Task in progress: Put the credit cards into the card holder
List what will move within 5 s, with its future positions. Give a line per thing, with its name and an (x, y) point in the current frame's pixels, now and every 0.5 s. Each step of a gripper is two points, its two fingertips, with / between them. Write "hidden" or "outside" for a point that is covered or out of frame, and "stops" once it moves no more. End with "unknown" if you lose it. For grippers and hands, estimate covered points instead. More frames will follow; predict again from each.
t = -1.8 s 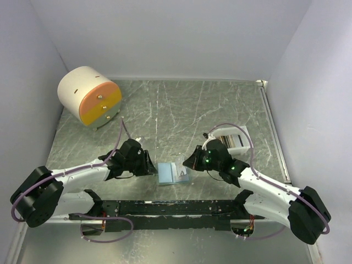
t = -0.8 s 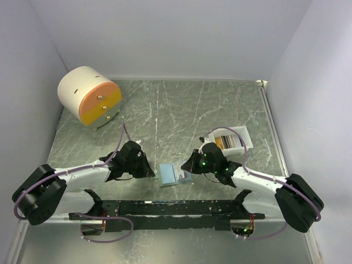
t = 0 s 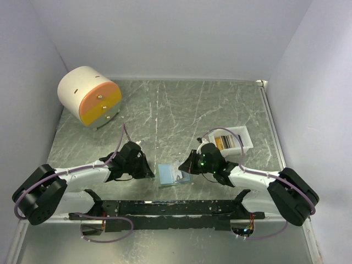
robot's left gripper: (153, 175)/(153, 175) (153, 176)/(153, 175) (153, 176)/(153, 176) (153, 176)/(153, 176) (153, 175)/(154, 175) (154, 175)/(154, 175) (154, 175)/(154, 175) (154, 175)/(154, 175) (154, 175)/(154, 175) (148, 169)/(156, 168) (152, 172)/(161, 171)

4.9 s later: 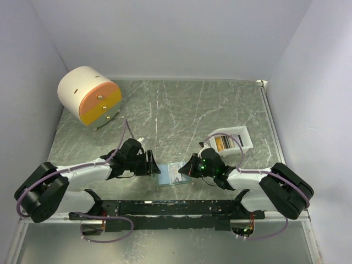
white patterned credit card: (176, 173) (175, 173) (175, 173) (174, 174) (174, 175) (171, 176) (168, 177) (165, 178) (163, 177) (161, 176) (159, 177)
robot's left gripper: (151, 173)/(160, 171) (157, 173)/(158, 173) (157, 173)/(157, 173) (157, 173)/(157, 173) (158, 174)/(158, 174) (158, 175)/(158, 175) (158, 175)/(158, 175) (157, 176)/(157, 176) (152, 173)/(153, 173) (151, 167)/(157, 167) (153, 173)/(154, 173)
robot's right gripper: (179, 171)/(180, 171) (179, 171)/(180, 171) (178, 171)/(179, 171) (176, 171)/(177, 172) (173, 169)/(181, 170) (168, 172)/(175, 172) (164, 174)/(171, 173) (169, 171)/(179, 169) (178, 170)/(187, 169) (174, 172)/(183, 172) (172, 171)/(180, 171)

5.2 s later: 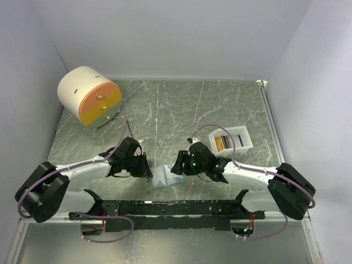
robot's right gripper: (171, 170)/(180, 170) (170, 171)/(178, 171) (171, 170)/(180, 170) (170, 170)/(179, 170) (170, 170)/(179, 170) (170, 170)/(180, 169) (168, 170)/(177, 170) (164, 171)/(172, 171) (160, 170)/(167, 170) (158, 172)/(164, 172) (155, 171)/(162, 171)

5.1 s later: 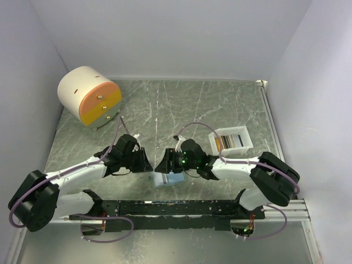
robot's left gripper: (150, 170)/(153, 169) (145, 157)/(159, 157) (139, 153)/(154, 157) (139, 152)/(153, 157) stops
robot's right gripper: (155, 170)/(163, 169) (172, 138)/(183, 136) (212, 128)/(222, 127) (226, 135)/(234, 134) (222, 138)/(230, 138) (220, 139)/(229, 138) (222, 139)/(228, 138) (224, 138)/(228, 138) (226, 137)/(227, 136) (226, 133)/(227, 133) (224, 131)/(225, 131)

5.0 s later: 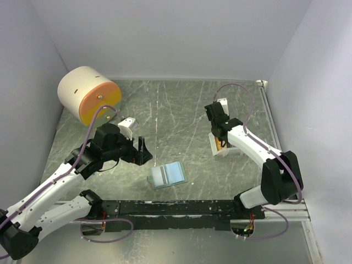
orange credit card: (218, 142) (218, 141) (191, 146) (176, 162) (169, 167) (168, 169) (168, 171) (169, 172) stops
robot's left gripper: (137, 151)/(152, 156) (141, 153)/(154, 156) (148, 161)/(156, 160) (153, 170)/(153, 170) (151, 176)/(151, 176) (150, 179)/(150, 179) stops
robot's right gripper: (224, 131)/(225, 131) (217, 128)/(218, 128) (192, 138)/(192, 138) (178, 155)/(179, 155) (171, 160)/(172, 160) (169, 163)/(169, 163) (170, 165)/(170, 165) (172, 165)/(173, 165) (175, 166)/(175, 166) stops

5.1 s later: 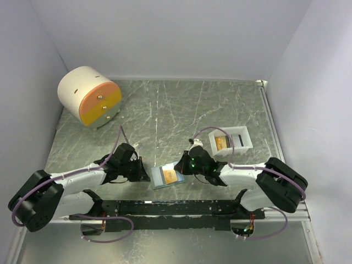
robot's right gripper: (174, 168)/(175, 168) (174, 167)/(174, 167) (173, 168)/(174, 168) (170, 168)/(171, 168) (170, 170)/(178, 168) (171, 177)/(179, 171) (169, 187)/(175, 175) (174, 187)/(175, 173) (170, 184)/(170, 173) (167, 181)/(168, 175) (165, 181)/(168, 172)

